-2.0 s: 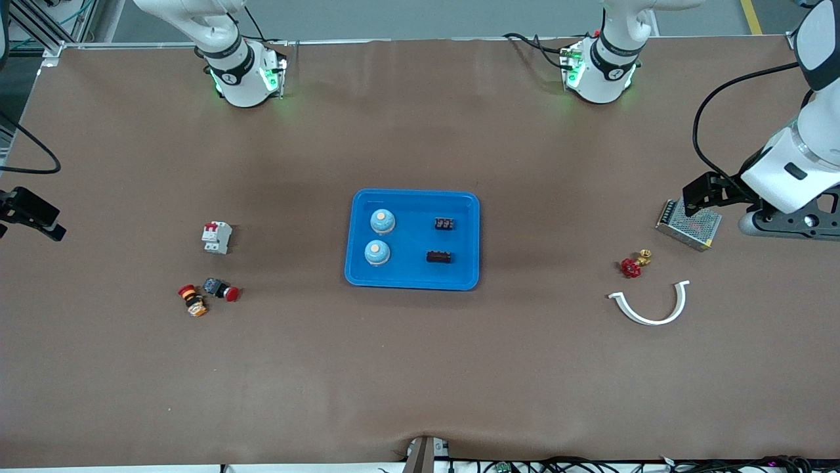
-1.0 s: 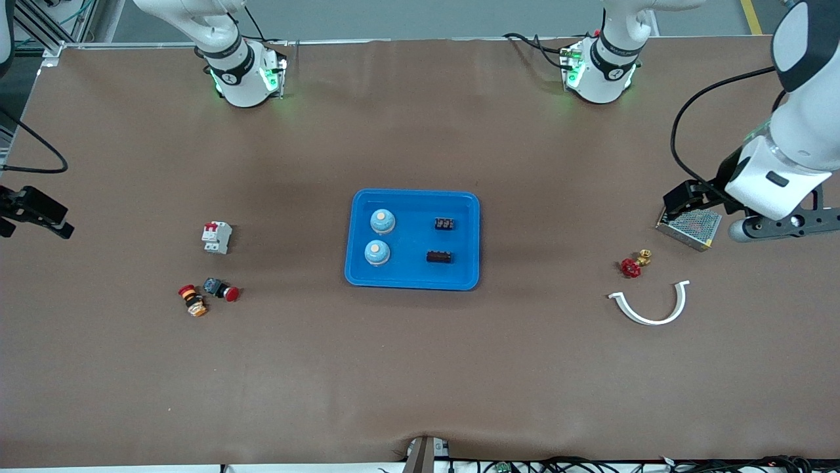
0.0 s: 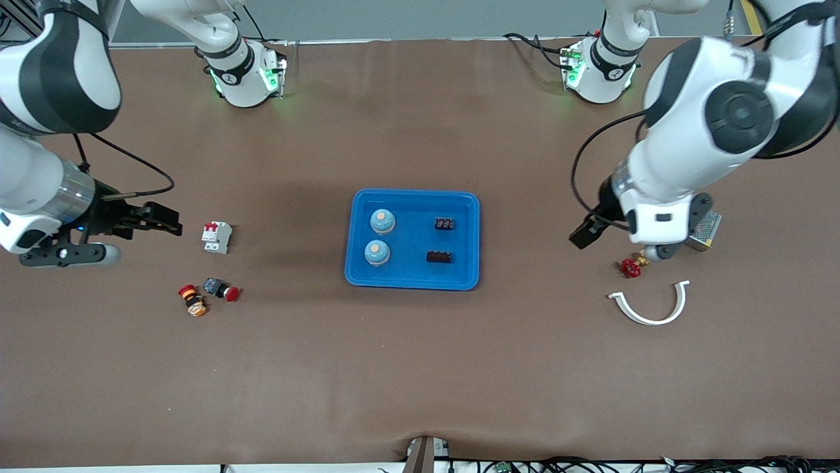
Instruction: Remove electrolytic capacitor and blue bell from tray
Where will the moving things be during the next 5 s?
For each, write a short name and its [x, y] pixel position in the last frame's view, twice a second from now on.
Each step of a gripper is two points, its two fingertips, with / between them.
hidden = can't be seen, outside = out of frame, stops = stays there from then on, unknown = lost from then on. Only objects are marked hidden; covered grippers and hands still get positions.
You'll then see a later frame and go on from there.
light blue bell: [382, 221] [382, 221] [382, 221] hidden hidden hidden hidden hidden hidden hidden [266, 227]
robot's left gripper: [574, 240]/[603, 206] [524, 265]/[542, 228] [509, 279]/[518, 239] [477, 280]/[482, 243] [461, 279]/[464, 243] [446, 279]/[449, 244] [440, 275]/[444, 242] [441, 275]/[446, 242] [439, 278]/[443, 246] [433, 275]/[437, 243] [432, 265]/[433, 254]
robot's right gripper: [135, 234]/[180, 231] [197, 229]/[241, 227] [265, 226]/[304, 229] [308, 227]/[345, 233] [342, 223]/[378, 226] [358, 222]/[392, 225] [363, 222]/[396, 224] [365, 221]/[397, 222] [370, 224]/[393, 225] [360, 221]/[384, 223] [245, 227]/[275, 223]

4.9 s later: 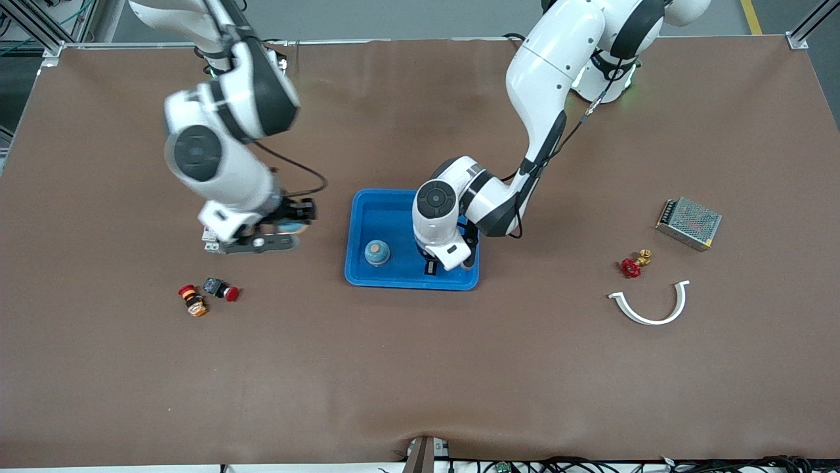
light blue bell: [291, 223] [194, 238] [136, 247] [135, 247] [152, 246] [162, 247] [166, 249] stops
robot's left gripper: [432, 267]/[434, 251] [431, 265]/[433, 255] [437, 251]/[444, 241] [452, 239]/[461, 231] [477, 227]/[487, 220] [502, 215]/[513, 211] [532, 211]/[544, 209] [558, 213]/[570, 213] [578, 217]/[590, 218] stops
robot's right gripper: [278, 222]/[307, 220] [176, 241]/[206, 232] [107, 255]/[136, 243] [130, 253]/[156, 244] [137, 250]/[162, 241] [148, 252]/[172, 243] [151, 253]/[175, 244] [154, 255]/[177, 246] [156, 255]/[179, 246] [152, 257]/[185, 244] [134, 244]/[169, 228]

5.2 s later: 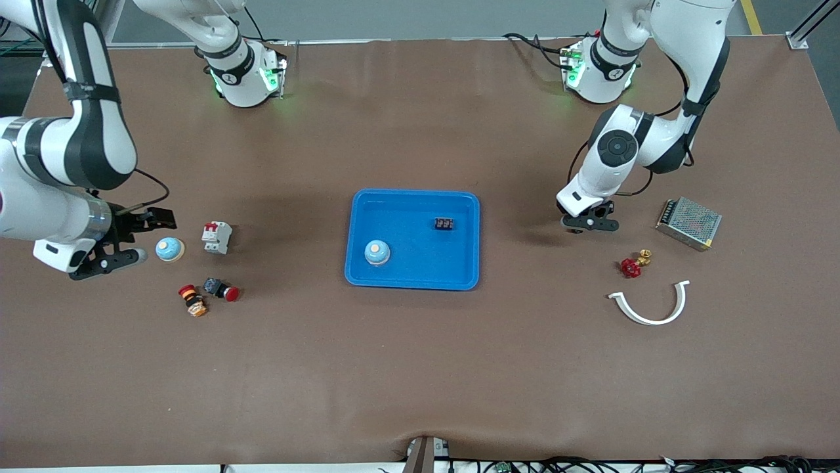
robot's left gripper: [572, 217]/[583, 219] [565, 216]/[587, 218] [553, 217]/[586, 214] [534, 220]/[567, 209] [512, 228]/[534, 204] [500, 233]/[510, 203] [472, 236]/[474, 204] [463, 247]/[463, 216] [450, 247]/[450, 216] stops
robot's right gripper: [134, 238]/[172, 225] [195, 234]/[235, 233] [254, 247]/[292, 252] [308, 249]/[344, 254] [339, 250]/[374, 256] [351, 251]/[385, 256] [355, 253]/[388, 258] [360, 254]/[393, 258] [361, 254]/[394, 258] [367, 255]/[389, 258] [368, 257]/[390, 260]

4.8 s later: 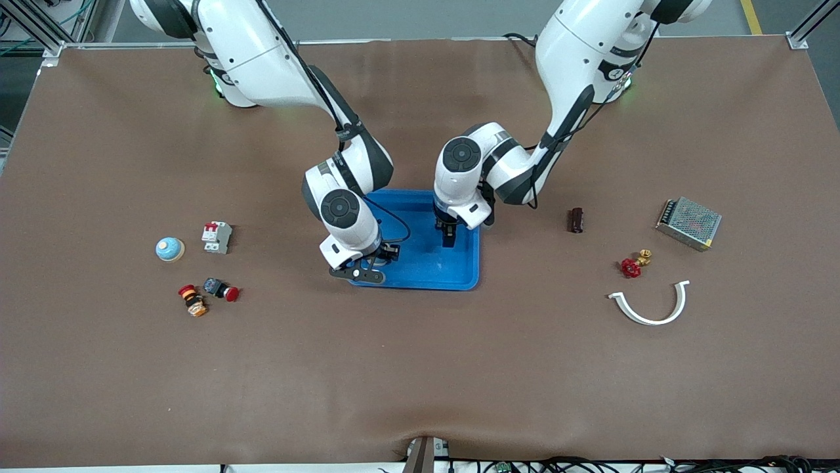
light blue bell: [377, 252] [354, 258] [329, 263] [294, 265] [259, 267] [242, 267] [240, 267] [243, 266] [246, 264] [250, 262] [254, 259]
robot's left gripper: [446, 242]/[446, 211] [448, 243]/[448, 213] [448, 243]/[448, 212] [445, 240]/[445, 210] [445, 237]/[445, 215] [445, 236]/[446, 225] [454, 249]/[455, 237] [472, 252]/[479, 242] [503, 252]/[515, 246] [535, 256]/[548, 253] [552, 261]/[565, 261]
robot's right gripper: [367, 256]/[389, 259] [365, 257]/[388, 260] [315, 265]/[340, 266] [265, 276]/[291, 273] [240, 274]/[266, 269] [229, 270]/[253, 263] [229, 269]/[253, 263] [233, 268]/[256, 262] [236, 268]/[258, 262] [242, 264]/[265, 257] [240, 264]/[268, 256]

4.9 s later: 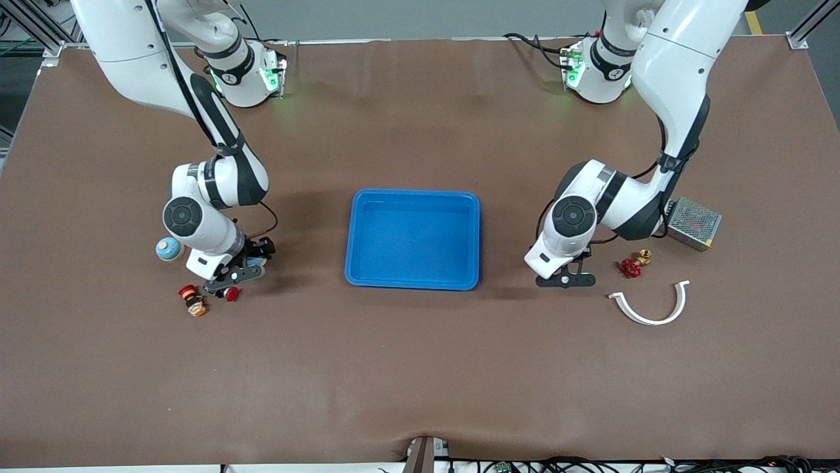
robot's left gripper: [550, 260]/[563, 259] [567, 267]/[580, 268] [567, 268]/[580, 269] [562, 267]/[584, 269] [555, 266]/[590, 268] [563, 276]/[600, 277] [575, 291]/[613, 287] [612, 295]/[654, 289] [634, 288]/[679, 280] [669, 255]/[719, 249] [703, 194]/[759, 193]
robot's right gripper: [241, 264]/[267, 256] [234, 259]/[267, 249] [175, 243]/[216, 233] [88, 223]/[141, 217] outside/[37, 204] outside/[7, 200] outside/[5, 141] outside/[19, 147] outside/[30, 160] outside/[47, 201] [26, 209]/[76, 215]

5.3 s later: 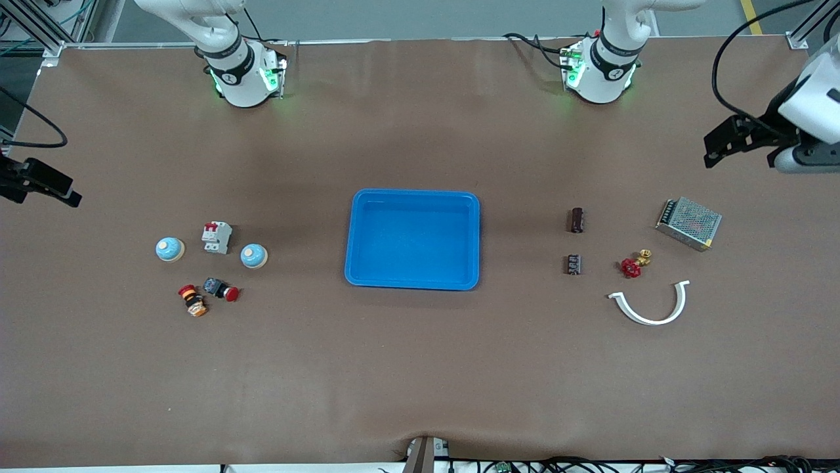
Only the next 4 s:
robot's left gripper: [709, 164]/[767, 163] [714, 135]/[774, 136] [724, 129]/[786, 131] [731, 150]/[791, 152] [727, 160]/[786, 162] [730, 158]/[789, 159] [733, 155]/[793, 156] [735, 155]/[795, 157] [738, 154]/[801, 158]
robot's right gripper: [27, 199]/[77, 203] [36, 189]/[86, 191] [30, 184]/[84, 179] [34, 181]/[88, 174] [41, 179]/[94, 171] [42, 179]/[95, 171] [47, 179]/[100, 171] stops

